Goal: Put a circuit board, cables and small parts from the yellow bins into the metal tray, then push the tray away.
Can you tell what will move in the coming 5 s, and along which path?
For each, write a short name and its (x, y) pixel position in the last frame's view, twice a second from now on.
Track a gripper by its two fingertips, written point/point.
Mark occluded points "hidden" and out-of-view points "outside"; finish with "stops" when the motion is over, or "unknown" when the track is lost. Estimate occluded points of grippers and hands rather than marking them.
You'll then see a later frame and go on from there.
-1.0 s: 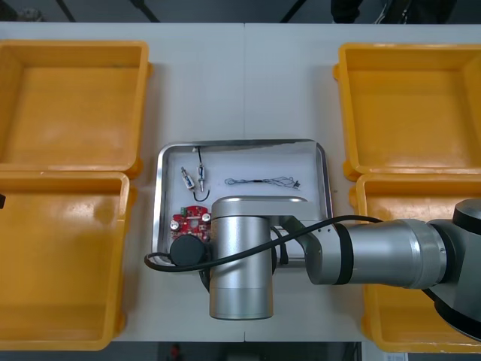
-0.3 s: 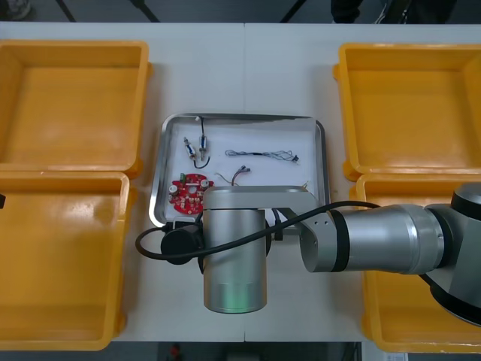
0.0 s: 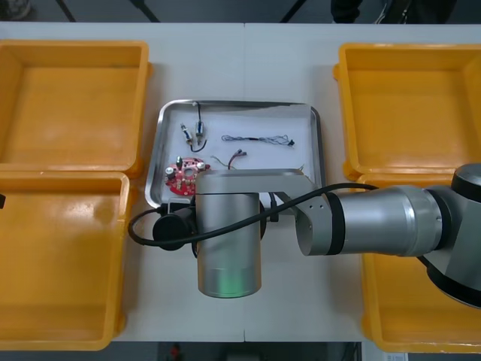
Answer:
metal tray: (237, 156) (235, 132) (234, 112) (233, 96) (233, 78) (229, 68) (233, 65) (242, 64) (247, 63) stops
red round circuit board: (187, 176) (186, 150) (186, 129) (187, 116) (189, 99) (186, 89) (191, 86) (200, 82) (205, 81) stops
black cable with metal connectors: (193, 132) (195, 108) (195, 89) (193, 76) (193, 59) (187, 51) (191, 48) (203, 44) (209, 43) stops
bundled gray cable: (258, 140) (257, 117) (256, 100) (253, 85) (252, 67) (245, 54) (249, 51) (261, 51) (266, 51) stops
multicolored wire harness: (257, 168) (256, 143) (255, 123) (252, 108) (251, 90) (247, 78) (251, 75) (262, 76) (267, 76) stops
robot's right gripper: (232, 212)/(233, 206) (230, 180)/(231, 174) (227, 161)/(227, 155) (227, 146)/(228, 140) (228, 129)/(228, 124) (226, 112)/(226, 107) (229, 112)/(229, 107) (241, 109)/(242, 104) (242, 122)/(245, 99) (237, 138)/(243, 113) (267, 159)/(285, 137)

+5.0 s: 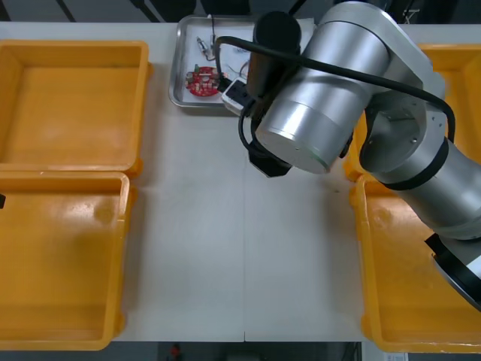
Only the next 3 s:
robot's right gripper: (267, 159)/(285, 137) (310, 159)/(336, 150) (404, 177)/(433, 178) (464, 196)/outside (474, 206)/outside (465, 216)/outside (463, 218)/outside

